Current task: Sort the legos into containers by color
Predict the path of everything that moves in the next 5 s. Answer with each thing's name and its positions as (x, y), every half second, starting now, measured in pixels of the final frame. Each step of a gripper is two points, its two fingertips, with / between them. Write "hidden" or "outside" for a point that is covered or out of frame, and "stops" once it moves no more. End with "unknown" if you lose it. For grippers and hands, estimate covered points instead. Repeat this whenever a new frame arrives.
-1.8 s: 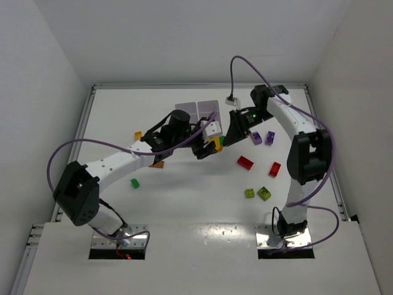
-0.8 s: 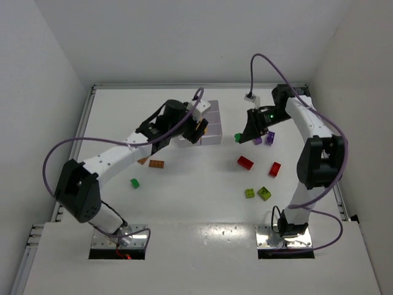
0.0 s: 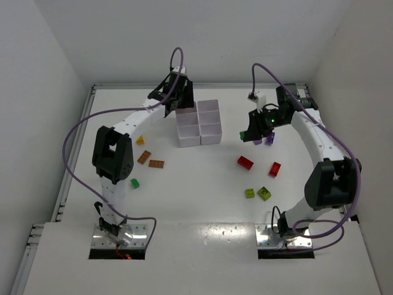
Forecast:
green lego brick: (243, 135) (243, 135) (241, 136) (219, 135) (196, 135) (189, 128) hidden hidden (189, 137) stops
yellow lego brick: (139, 138) (139, 138) (139, 138) (139, 138) (139, 138) (139, 138) (139, 138) (139, 138) (139, 138) (143, 136) (181, 105)
robot's left gripper: (178, 103)/(191, 102) (181, 108)/(194, 107) (180, 109)/(195, 108) (175, 100)/(196, 99) (129, 96)/(150, 92) (128, 111)/(150, 108) (131, 118)/(151, 115) (134, 133)/(152, 130) (132, 144)/(145, 142) (146, 138)/(152, 137) (186, 107)/(191, 109)
robot's right gripper: (244, 139)/(248, 137) (244, 139)/(247, 137) (242, 140)/(245, 138) (233, 140)/(236, 138) (196, 139)/(199, 137) (190, 130)/(194, 128) (188, 138)/(196, 134) (186, 136)/(197, 130) (187, 121)/(199, 114) (207, 141)/(216, 133) (224, 160)/(232, 149)

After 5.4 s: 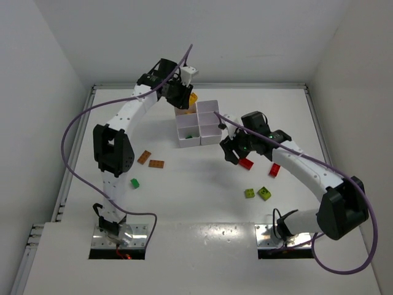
yellow lego brick: (192, 99) (187, 106) (186, 109) (188, 111) stops
robot's left gripper: (184, 104)/(188, 108) (178, 109)/(182, 113) (176, 112)/(180, 116) (173, 107)/(182, 115) (144, 109)/(156, 108) (96, 110)/(111, 104) (83, 123)/(99, 115) (83, 124)/(99, 117) (83, 126)/(99, 118) (120, 125)/(135, 123) (141, 117)/(155, 119)
robot's right gripper: (226, 158)/(234, 148) (226, 157)/(234, 147) (224, 156)/(233, 146) (222, 155)/(231, 145) (205, 157)/(212, 145) (148, 169)/(152, 152) (135, 187)/(141, 173) (133, 186)/(141, 174) (134, 180)/(136, 178) (165, 135)/(168, 131) (185, 107)/(188, 105)

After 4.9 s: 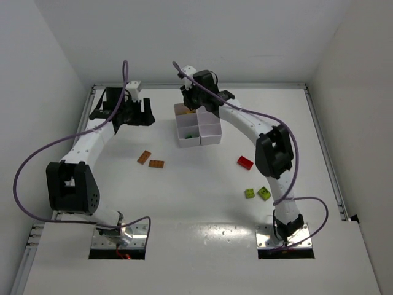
green lego brick: hidden hidden (191, 131) (190, 132) (185, 136) (184, 137) (184, 137) (184, 137) hidden hidden hidden
brown lego plate: (144, 157) (144, 157) (144, 157) (144, 157) (144, 157) (144, 157) (144, 157) (144, 157) (134, 137) (127, 128) (126, 129)
robot's left gripper: (140, 119)/(155, 120) (141, 118)/(156, 120) (146, 123)/(161, 125) (147, 125)/(161, 128) (143, 134)/(157, 138) (141, 150)/(152, 155) (140, 155)/(150, 160) (142, 157)/(148, 160) (129, 143)/(135, 143) (125, 127)/(131, 127) (124, 131)/(130, 130)
robot's right gripper: (186, 103)/(189, 100) (194, 119)/(197, 117) (192, 129)/(195, 125) (191, 135)/(194, 132) (191, 135)/(197, 128) (194, 121)/(202, 113) (203, 129)/(210, 122) (203, 134)/(209, 125) (184, 161)/(188, 148) (166, 163)/(170, 150) (161, 171)/(165, 157)

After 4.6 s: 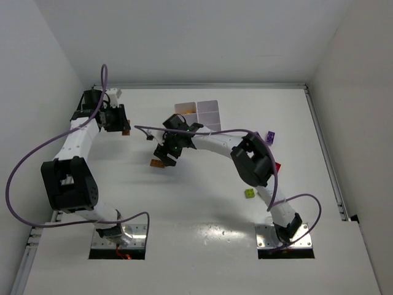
brown lego plate: (126, 128) (126, 130) (126, 130) (130, 129) (135, 128) (138, 127) (140, 127) (152, 124) (169, 119) (186, 113) hidden
brown lego plate: (158, 163) (158, 163) (158, 163) hidden hidden hidden (184, 120) (184, 116) hidden hidden hidden
robot's left gripper: (124, 128)/(130, 128) (124, 130)/(130, 130) (124, 130)/(130, 130) (125, 130)/(131, 129) (135, 129)/(141, 129) (138, 127)/(144, 127) (139, 127)/(144, 127) (146, 127)/(151, 127) (175, 111)/(181, 112) (188, 112)/(193, 114) (188, 113)/(194, 115)
robot's right gripper: (165, 164)/(170, 151) (160, 171)/(164, 157) (157, 168)/(161, 155) (169, 171)/(169, 165) (184, 143)/(185, 137) (191, 123)/(193, 117) (189, 121)/(191, 115) (189, 124)/(193, 112) (214, 97)/(225, 87) (230, 107)/(242, 99) (234, 107)/(246, 100)

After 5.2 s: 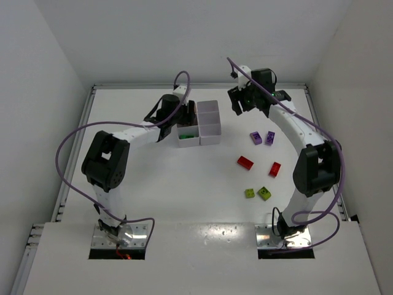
red lego brick: (245, 162) (245, 162) (245, 162) hidden hidden hidden (288, 145) (307, 149) (315, 147) (314, 144) (298, 136)
red lego brick: (274, 169) (274, 169) (274, 169) (274, 169) (274, 169) (274, 169) (274, 169) (274, 169) (276, 169) (271, 160) (246, 129)
robot's left gripper: (184, 113)/(195, 116) (180, 113)/(192, 116) (174, 100)/(186, 105) (175, 106)/(187, 110) (174, 107)/(187, 111) (185, 116)/(196, 121) (238, 146)/(246, 153) (253, 155)/(263, 162) (272, 171)/(282, 179) (266, 166)/(281, 175) (270, 170)/(275, 173)
robot's right gripper: (234, 108)/(246, 100) (236, 121)/(245, 114) (245, 161)/(252, 152) (244, 167)/(252, 156) (244, 167)/(251, 158) (254, 156)/(259, 152) (293, 147)/(300, 148) (306, 144)/(313, 147) (314, 143)/(320, 147) stops

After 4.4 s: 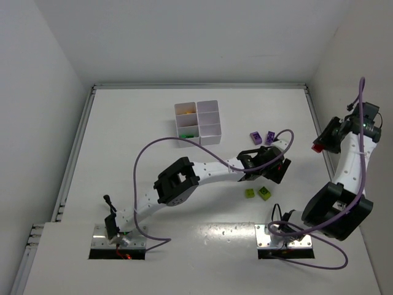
red lego brick: (319, 146) (302, 138) (286, 130) (272, 123) (263, 117) (261, 118) (262, 119) (262, 118) (233, 100) (215, 95) (208, 100)
red lego brick: (278, 168) (252, 138) (227, 107) (208, 87) (204, 97) hidden hidden hidden hidden hidden hidden
robot's left gripper: (266, 166)/(282, 176) (273, 171)/(277, 174) (231, 137)/(237, 139) (196, 97)/(201, 99) (195, 101)/(199, 105) (208, 102)/(210, 107) (206, 101)/(208, 106) (200, 96)/(207, 111) (184, 73)/(201, 84) (158, 83)/(174, 85) (156, 84)/(172, 86)
robot's right gripper: (316, 143)/(323, 147) (318, 144)/(324, 148) (291, 146)/(296, 148) (270, 117)/(276, 117) (257, 117)/(262, 116) (257, 118)/(263, 116) (259, 123)/(265, 121) (259, 121)/(265, 120) (234, 99)/(239, 96) (211, 98)/(215, 96) (205, 104)/(210, 102)

